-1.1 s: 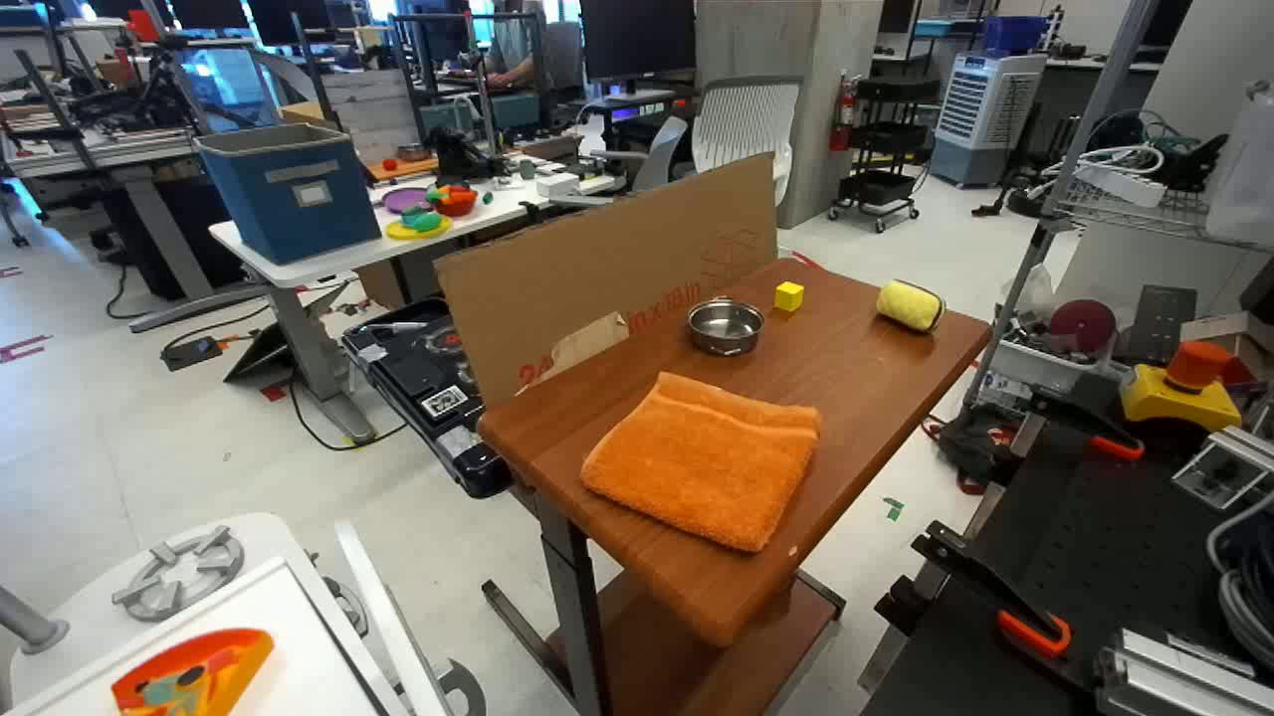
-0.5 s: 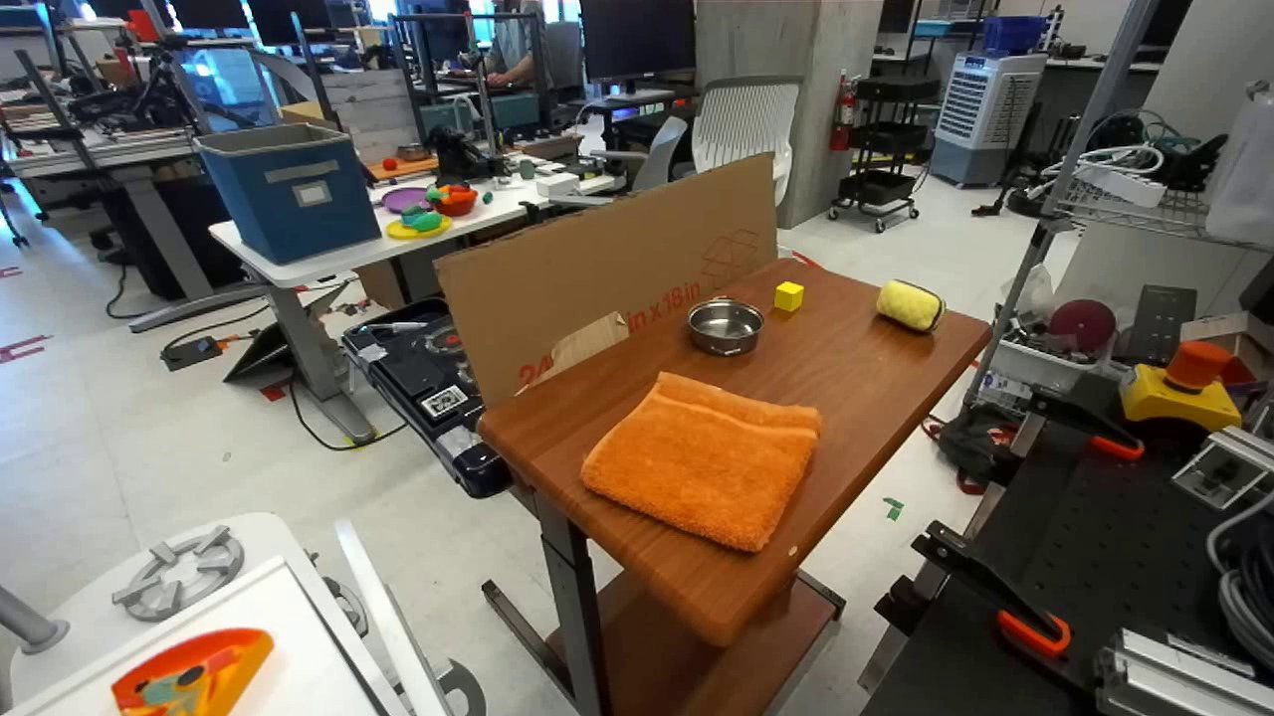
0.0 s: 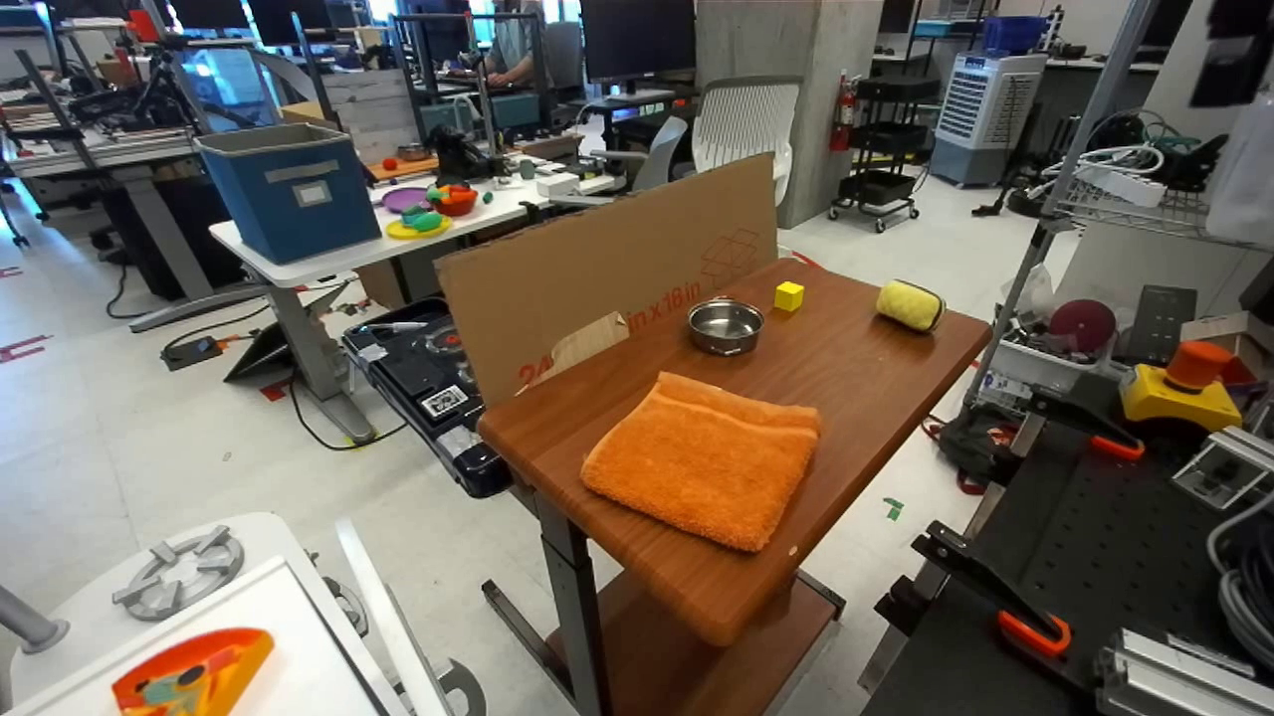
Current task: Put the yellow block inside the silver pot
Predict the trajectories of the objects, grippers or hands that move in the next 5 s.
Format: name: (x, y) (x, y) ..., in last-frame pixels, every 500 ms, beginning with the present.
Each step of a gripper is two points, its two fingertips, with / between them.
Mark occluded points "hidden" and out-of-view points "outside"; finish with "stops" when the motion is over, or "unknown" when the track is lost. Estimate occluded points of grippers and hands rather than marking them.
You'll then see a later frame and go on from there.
yellow block: (788, 296) (788, 296) (788, 296) (788, 296) (788, 296) (778, 285) (760, 267) (742, 260) (725, 297) (727, 326) (727, 332)
gripper: (1234, 104)/(1213, 109) (1044, 173)/(1004, 193) (913, 205)/(863, 224) (841, 249)/(793, 266) (819, 269)/(772, 287) (806, 293)/(775, 305) (792, 289)/(776, 296) (749, 258)/(732, 264) (738, 303)/(721, 311) (741, 334)/(724, 343) (754, 310)/(712, 329)

